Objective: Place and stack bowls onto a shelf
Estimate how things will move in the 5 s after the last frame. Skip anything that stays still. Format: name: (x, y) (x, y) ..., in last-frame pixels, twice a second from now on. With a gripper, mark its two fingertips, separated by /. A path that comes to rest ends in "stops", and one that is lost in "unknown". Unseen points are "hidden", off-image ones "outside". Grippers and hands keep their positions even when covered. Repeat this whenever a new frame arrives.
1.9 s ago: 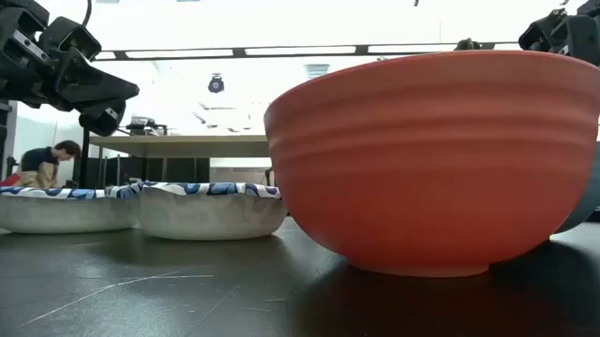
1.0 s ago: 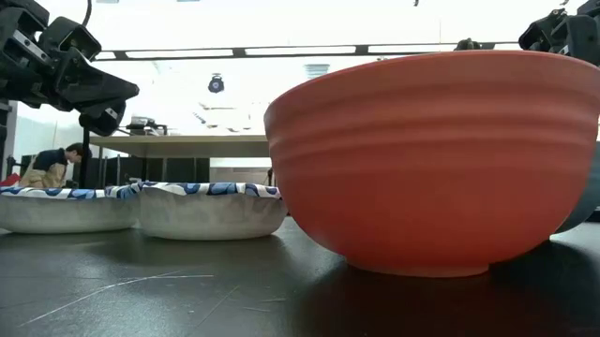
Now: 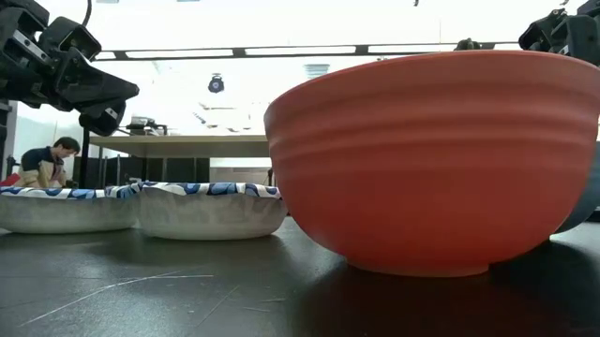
left gripper: (138, 89)/(136, 93) (138, 89)/(136, 93) (128, 25)/(127, 29) outside outside outside outside (242, 31)/(240, 35) (225, 30)/(224, 34) (209, 29)/(207, 33) (207, 33)/(205, 36)
right gripper: (497, 89)/(495, 93) (495, 84)/(493, 88) (464, 24)/(457, 40) (432, 37)/(432, 48) (396, 37)/(401, 46) (376, 50)/(380, 58) (390, 109)/(388, 113) (403, 148)/(397, 148) (415, 154)/(405, 154) (427, 161)/(414, 161) (431, 168)/(417, 168)

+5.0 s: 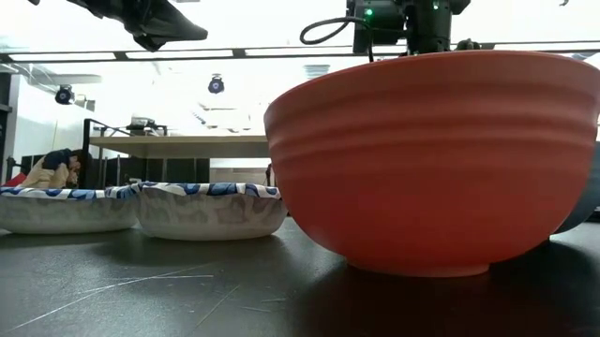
teal bowl: hidden hidden hidden (321, 66) (258, 46) (246, 101) (232, 116) (235, 117) (224, 117) (212, 116) (208, 116)
dark grey bowl: (523, 190) (523, 190) (553, 188) stops
left gripper: (207, 33)/(205, 36) (208, 33)/(206, 36) (209, 32)/(207, 36) (207, 18)/(205, 22) outside outside outside outside outside outside outside
right gripper: (431, 168)/(417, 168) (427, 198)/(419, 198) (422, 161)/(416, 161) (359, 59)/(364, 58) (290, 52)/(295, 56) (272, 103)/(276, 105) (261, 110)/(265, 112) (262, 102)/(277, 106) (257, 104)/(267, 106) (251, 105)/(257, 107) (240, 114)/(244, 114)

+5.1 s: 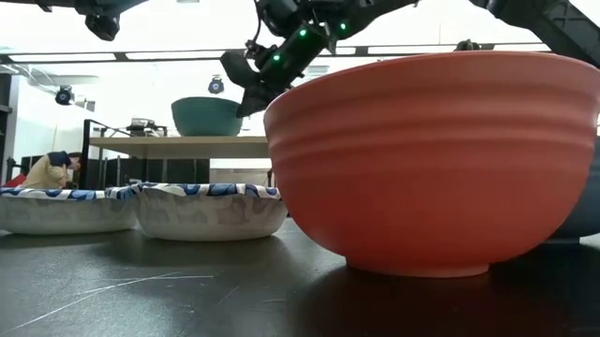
teal bowl: (207, 116) (196, 119) (183, 122) stops
blue-patterned paper bowl: (64, 210) (64, 210) (64, 210) (64, 210) (64, 210) (64, 210) (64, 210) (66, 207) (73, 197) (75, 201) (73, 204)
left gripper: outside outside outside outside (172, 50)/(169, 51) (121, 133)/(120, 133) (84, 191)/(88, 189) (89, 206)/(98, 202) (93, 213)/(104, 209) (91, 205)/(98, 202) (88, 197)/(95, 195)
right gripper: (237, 116)/(241, 116) (219, 112)/(224, 113) (218, 105)/(222, 106) (229, 114)/(233, 115) (270, 92)/(274, 95) (325, 57)/(329, 60) (358, 37)/(360, 41) (355, 46)/(358, 51) stops

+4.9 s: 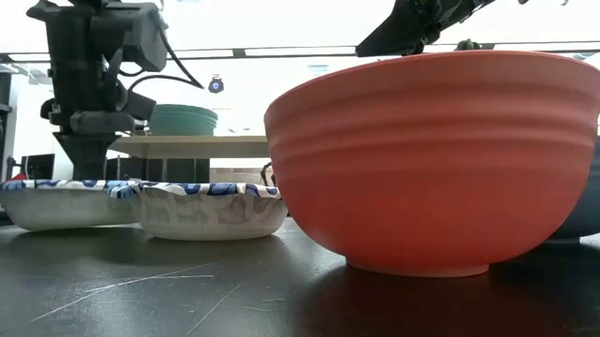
blue-patterned paper bowl: (73, 204) (72, 205) (71, 207) (131, 141) (192, 75) (233, 51) (246, 91) (252, 113) (252, 124) stops
blue-patterned paper bowl: (206, 211) (206, 211) (212, 198) (233, 203) (254, 208) (267, 211) stops
left gripper: (89, 192)/(96, 190) (82, 215)/(90, 213) (86, 215)/(91, 214) (136, 143)/(137, 142) (185, 70)/(183, 70) (221, 40)/(218, 41) (238, 75)/(235, 76) (250, 91)/(246, 92) (260, 95)/(254, 95) (243, 99)/(239, 100) (226, 79)/(223, 81)
right gripper: (355, 51)/(358, 55) (355, 51)/(358, 55) (355, 51)/(358, 55) (364, 52)/(367, 56) (372, 53)/(375, 57) (377, 55)/(381, 60) (377, 60)/(381, 64) (377, 62)/(380, 66) stops

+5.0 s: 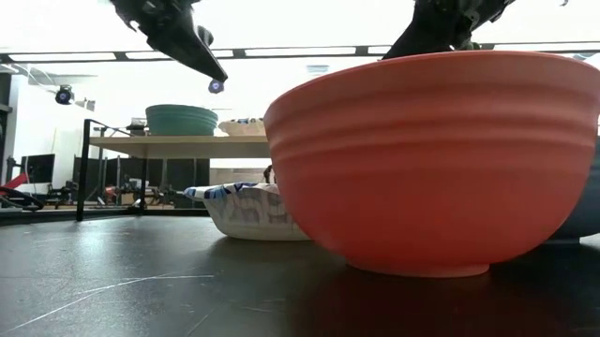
left gripper: (226, 79)/(223, 81) (217, 74)/(215, 76) (208, 81)/(204, 83) (202, 87)/(200, 89) (202, 88)/(200, 90) (202, 88)/(200, 90) (202, 88)/(200, 90) (203, 87)/(200, 89) (208, 82)/(206, 84) (217, 74)/(214, 76) (241, 64)/(235, 68)
right gripper: (376, 66)/(381, 69) (372, 75)/(384, 80) (386, 94)/(408, 94) (389, 126)/(417, 129) (383, 129)/(411, 132) (389, 143)/(412, 144) (415, 173)/(419, 173) (431, 201)/(424, 201) (427, 198)/(421, 198) (417, 178)/(412, 178) (397, 135)/(396, 134)

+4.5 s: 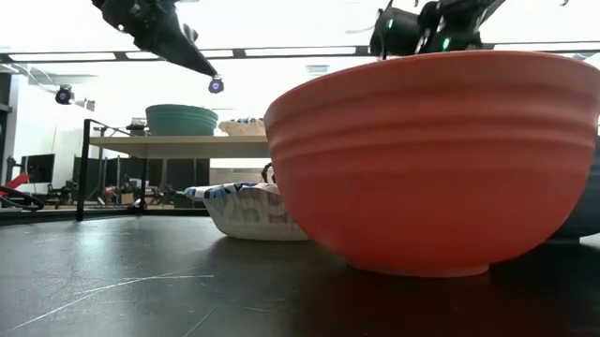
pink bowl: hidden hidden hidden (323, 68) (307, 66) (270, 57) (234, 64) (208, 81) (186, 95) (184, 99) (182, 103)
left gripper: (217, 74)/(214, 76) (241, 64)/(235, 68) (265, 55)/(255, 61) (284, 48)/(271, 56) (282, 43)/(272, 48) (252, 33)/(246, 35) (222, 43)/(219, 43) (207, 67)/(203, 67) (195, 87)/(191, 87) (197, 90)/(192, 89) (198, 91)/(193, 91)
right gripper: (417, 178)/(412, 178) (397, 135)/(396, 134) (377, 92)/(379, 91) (358, 58)/(363, 56) (342, 56)/(351, 57) outside outside outside outside outside outside

